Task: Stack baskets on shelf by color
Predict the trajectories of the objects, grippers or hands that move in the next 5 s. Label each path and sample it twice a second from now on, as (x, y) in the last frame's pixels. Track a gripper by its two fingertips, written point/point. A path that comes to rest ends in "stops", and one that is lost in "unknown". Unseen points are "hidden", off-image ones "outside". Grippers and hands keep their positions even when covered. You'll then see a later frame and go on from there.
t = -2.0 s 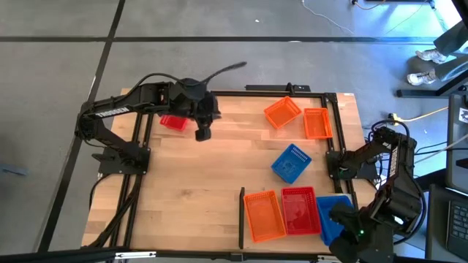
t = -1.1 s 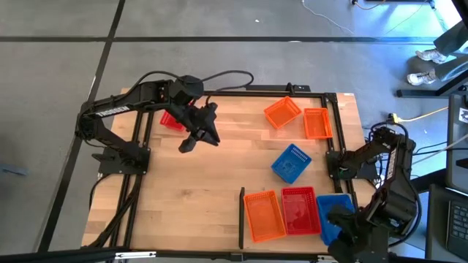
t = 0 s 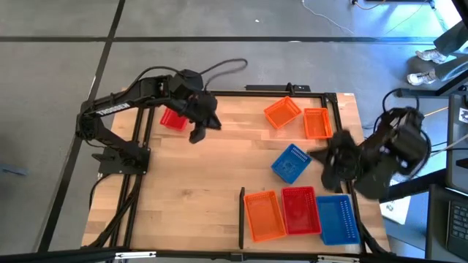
red plastic basket: (176, 115) (176, 115) (176, 115) (176, 115) (176, 115) (176, 115) (177, 115) (200, 104) (216, 114) (231, 123) (235, 131)
robot's left gripper: (222, 126)/(221, 129) (204, 106)/(206, 108) (190, 109)/(192, 109) (188, 113)/(190, 113) (188, 114)/(190, 114) (187, 117)/(189, 117) (188, 122)/(188, 122) (204, 117)/(204, 117) (227, 128)/(227, 128) (229, 140)/(229, 140) (225, 144)/(225, 144)
robot's right gripper: (307, 157)/(307, 157) (330, 110)/(330, 110) (331, 111)/(331, 111) (319, 116)/(319, 116) (317, 118)/(317, 118) (317, 118)/(317, 118) (317, 117)/(317, 117) (316, 118)/(316, 117) (299, 127)/(301, 122) (271, 127)/(270, 122) (252, 130)/(251, 124)

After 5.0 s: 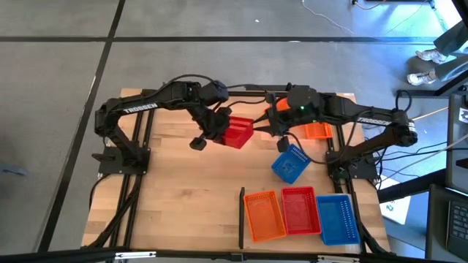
robot's left gripper: (225, 144)/(225, 144) (225, 148)/(225, 148) (225, 151)/(225, 151) (225, 150)/(225, 150) (229, 144)/(229, 145) (231, 138)/(229, 142) (232, 141)/(230, 145) (233, 137)/(232, 141) (232, 132)/(231, 137) (231, 136)/(231, 141) (228, 135)/(228, 139)
robot's right gripper: (252, 130)/(251, 124) (248, 138)/(246, 133) (246, 139)/(244, 135) (245, 143)/(243, 140) (246, 142)/(246, 142) stops

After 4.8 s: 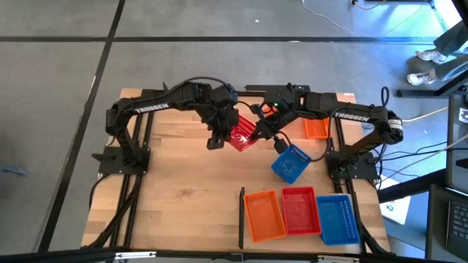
red plastic basket: (240, 131) (240, 131) (241, 131) (249, 130) (257, 128) (271, 130) (298, 157) (309, 195) (306, 198) (303, 202) (300, 204)
robot's left gripper: (230, 136)/(230, 140) (225, 135)/(226, 138) (222, 135)/(223, 138) (223, 135)/(223, 138) (228, 122)/(228, 126) (223, 103)/(224, 107) (220, 110)/(221, 115) (215, 112)/(215, 117) stops
robot's right gripper: (249, 142)/(249, 142) (249, 141)/(249, 141) (250, 140)/(250, 140) (256, 140)/(256, 140) (259, 140)/(259, 139) (275, 141)/(274, 141) (305, 168)/(305, 167) (309, 206)/(309, 206) (304, 212)/(304, 211) (310, 222)/(309, 217) (297, 184)/(299, 178)

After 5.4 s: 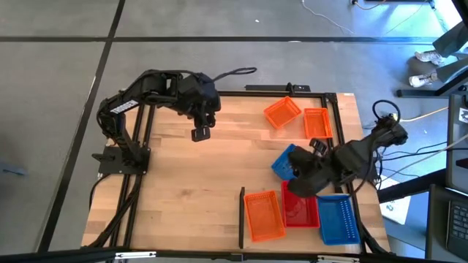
robot's left gripper: (215, 116)/(216, 121) (215, 118)/(216, 123) (216, 120)/(216, 125) (219, 112)/(221, 116) (244, 99)/(245, 103) (241, 78)/(240, 82) (237, 68)/(237, 71) (240, 71)/(240, 75) (238, 75)/(239, 79) stops
robot's right gripper: (291, 168)/(294, 163) (296, 177)/(298, 172) (293, 180)/(295, 175) (303, 144)/(305, 140) (326, 127)/(328, 123) (324, 123)/(327, 120) (319, 112)/(322, 111) (301, 94)/(304, 92) (278, 108)/(280, 106) (275, 117)/(278, 116) (272, 120)/(275, 118)

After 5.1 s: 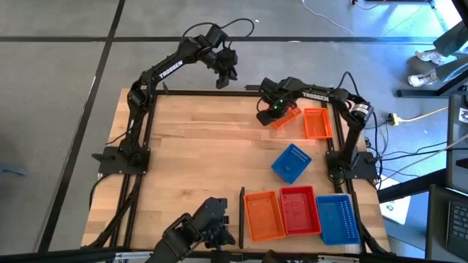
orange plastic basket: (282, 112) (282, 112) (279, 111) (276, 109) (277, 117) (261, 156) (264, 173) (267, 190) (268, 200) stops
robot's left gripper: (237, 76)/(237, 79) (237, 75)/(237, 79) (237, 75)/(237, 79) (236, 79)/(236, 82) (230, 88)/(229, 92) (221, 99)/(220, 103) (219, 107)/(217, 111) stops
robot's right gripper: (271, 120)/(274, 119) (271, 124)/(274, 122) (275, 124)/(275, 123) (274, 119)/(274, 119) (282, 134)/(282, 134) (273, 176)/(273, 176) (274, 214)/(274, 214) (277, 219)/(277, 219) (281, 219)/(281, 218) (280, 218)/(279, 217) (279, 218)/(278, 214)

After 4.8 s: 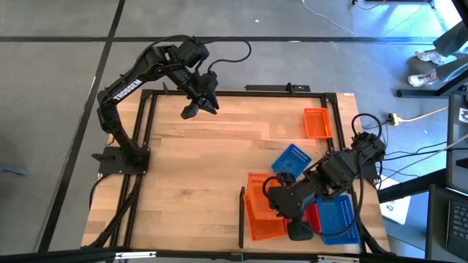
orange plastic basket: (266, 197) (264, 206) (263, 210) (263, 211) (263, 213) (263, 213) (263, 213) (263, 213) (263, 213) (264, 216) (265, 219)
robot's left gripper: (219, 109)/(217, 113) (219, 109)/(217, 113) (219, 109)/(217, 113) (219, 109)/(217, 113) (219, 109)/(217, 113) (219, 109)/(217, 113) (218, 109)/(217, 113) (218, 110)/(217, 114) (215, 120)/(212, 124) stops
robot's right gripper: (279, 217)/(278, 215) (277, 221)/(277, 217) (265, 183)/(266, 182) (263, 182)/(263, 182) (261, 184)/(261, 184) (261, 193)/(261, 193) stops

